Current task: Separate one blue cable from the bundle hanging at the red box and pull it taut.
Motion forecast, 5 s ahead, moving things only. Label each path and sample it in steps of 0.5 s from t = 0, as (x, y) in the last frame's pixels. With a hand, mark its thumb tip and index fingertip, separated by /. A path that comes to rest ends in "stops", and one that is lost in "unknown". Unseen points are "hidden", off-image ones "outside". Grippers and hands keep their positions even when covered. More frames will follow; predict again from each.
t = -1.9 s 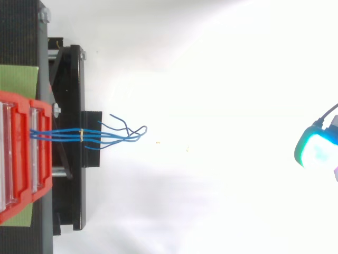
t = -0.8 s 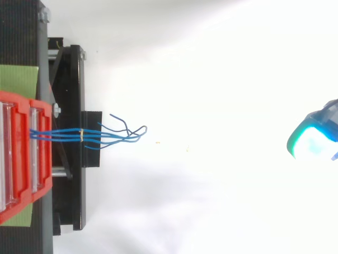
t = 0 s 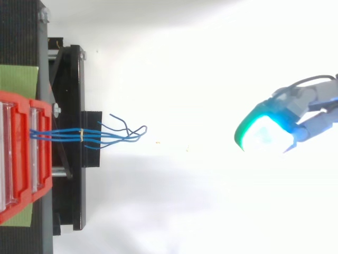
blue cable: (91, 131) (91, 131) (91, 131) (91, 131) (91, 131) (91, 131) (91, 131) (91, 131) (90, 123) stops
small yellow band: (82, 135) (82, 135) (82, 135) (82, 135) (82, 135) (82, 135) (82, 135) (82, 135) (82, 128) stops
robot hand: (337, 206)/(247, 151) (295, 193)/(213, 139) (257, 180)/(184, 126) (238, 169)/(174, 116) (215, 163)/(163, 115) (192, 146)/(137, 89) (159, 152)/(106, 96) (153, 170)/(99, 114) (149, 168)/(94, 111) (132, 166)/(82, 124) (128, 173)/(85, 137)

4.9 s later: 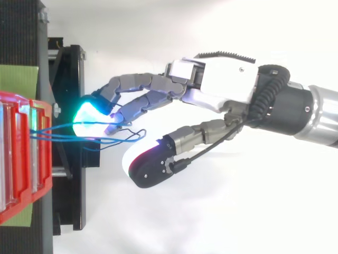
blue cable: (90, 123) (95, 130) (101, 124) (107, 131) (112, 136) (117, 136) (119, 135) (117, 136) (129, 136) (136, 134) (135, 130)
blue cable: (101, 136) (101, 137) (107, 138) (111, 144) (113, 150) (113, 151) (112, 148) (111, 148) (105, 131) (102, 125) (103, 131)
blue cable: (102, 142) (103, 143) (109, 143) (113, 152) (117, 158) (119, 159) (122, 160) (123, 164) (108, 156) (99, 152) (98, 153)
robot hand: (127, 171)/(82, 135) (132, 180)/(96, 147) (120, 165)/(91, 142) (119, 172)/(102, 154) (120, 179)/(110, 162) (119, 175)/(114, 164) (123, 176)/(118, 164) (129, 189)/(123, 166) (128, 175)/(128, 168) (125, 156)/(132, 167) (124, 146)/(133, 162)

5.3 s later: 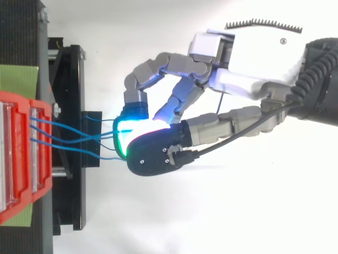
blue cable: (135, 130) (129, 128) (129, 121) (129, 115) (126, 115) (126, 115) (128, 117) (131, 120) (132, 123) (133, 126) (133, 127)
robot hand: (126, 153)/(132, 159) (131, 132)/(139, 156) (133, 137)/(139, 141) (132, 117)/(142, 137) (135, 127)/(143, 134) (136, 127)/(143, 132) (134, 123)/(143, 132) (134, 120)/(144, 132) (138, 122)/(148, 134) (142, 125)/(151, 136) (145, 126)/(154, 135)

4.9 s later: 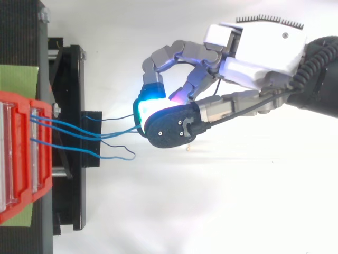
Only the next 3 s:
blue cable: (133, 128) (134, 126) (134, 128) (133, 137) (133, 141) stops
robot hand: (144, 127)/(153, 136) (147, 123)/(156, 133) (147, 125)/(156, 136) (148, 136)/(157, 144) (147, 141)/(155, 148) stops

